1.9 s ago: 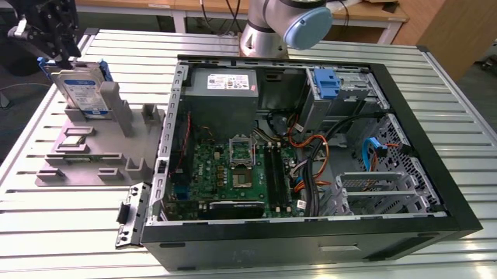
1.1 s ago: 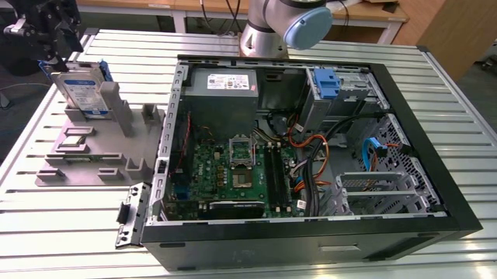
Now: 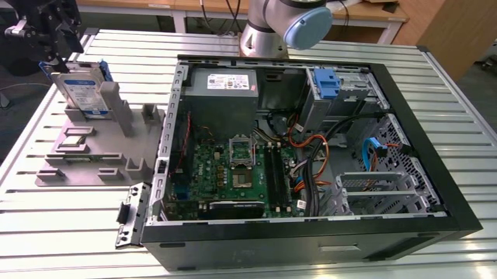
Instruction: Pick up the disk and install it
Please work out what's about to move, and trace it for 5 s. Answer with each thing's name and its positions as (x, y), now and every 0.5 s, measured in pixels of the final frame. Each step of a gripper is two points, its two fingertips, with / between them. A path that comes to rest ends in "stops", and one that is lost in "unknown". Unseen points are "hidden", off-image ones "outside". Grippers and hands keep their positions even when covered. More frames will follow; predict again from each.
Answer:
gripper: (78, 53)/(63, 72) (78, 54)/(64, 72) (79, 54)/(64, 73) (79, 55)/(64, 73) (80, 57)/(66, 75) (81, 59)/(67, 78) (81, 61)/(68, 79) (81, 61)/(67, 80) (81, 62)/(68, 81) (81, 63)/(70, 82) (81, 65)/(71, 84)

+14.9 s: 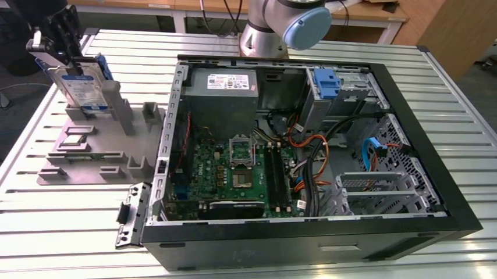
hard disk in blue caddy: (82, 84) (81, 82) (79, 79) (78, 76) (76, 73) (76, 72) (75, 72) (75, 71) (74, 69) stops
gripper: (80, 66)/(76, 74) (80, 64)/(75, 73) (77, 60)/(73, 68) (73, 52)/(68, 61) (73, 51)/(68, 60) (72, 50)/(68, 59) (72, 49)/(67, 57) (72, 48)/(67, 57) (71, 48)/(66, 56) (70, 46)/(65, 55) (69, 43)/(64, 52)

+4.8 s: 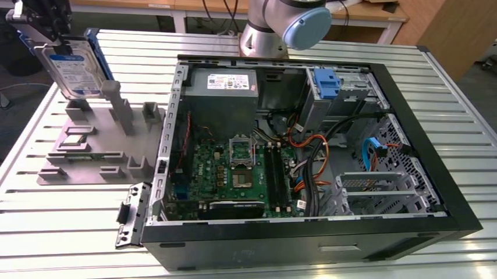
hard disk in blue caddy: (73, 67) (72, 64) (70, 62) (70, 61) (69, 60) (68, 58) (67, 55) (67, 54) (67, 54) (66, 53) (64, 49)
gripper: (70, 45)/(65, 53) (67, 41)/(62, 49) (67, 39)/(62, 48) (66, 39)/(61, 48) (65, 36)/(60, 45) (63, 32)/(57, 41) (62, 31)/(57, 40) (62, 31)/(57, 40) (62, 31)/(57, 40) (61, 28)/(55, 37) (58, 24)/(53, 32)

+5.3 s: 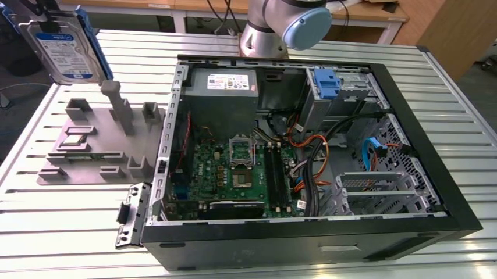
hard disk in blue caddy: (63, 47) (63, 47) (63, 46) (61, 42) (58, 37) (55, 31) (51, 23) (47, 16) (44, 9) (42, 4) (41, 3)
gripper: (58, 23)/(52, 32) (58, 23)/(52, 32) (57, 22)/(52, 31) (55, 17)/(49, 26) (52, 11)/(46, 20) (47, 3)/(41, 12) outside/(36, 3) outside outside outside outside

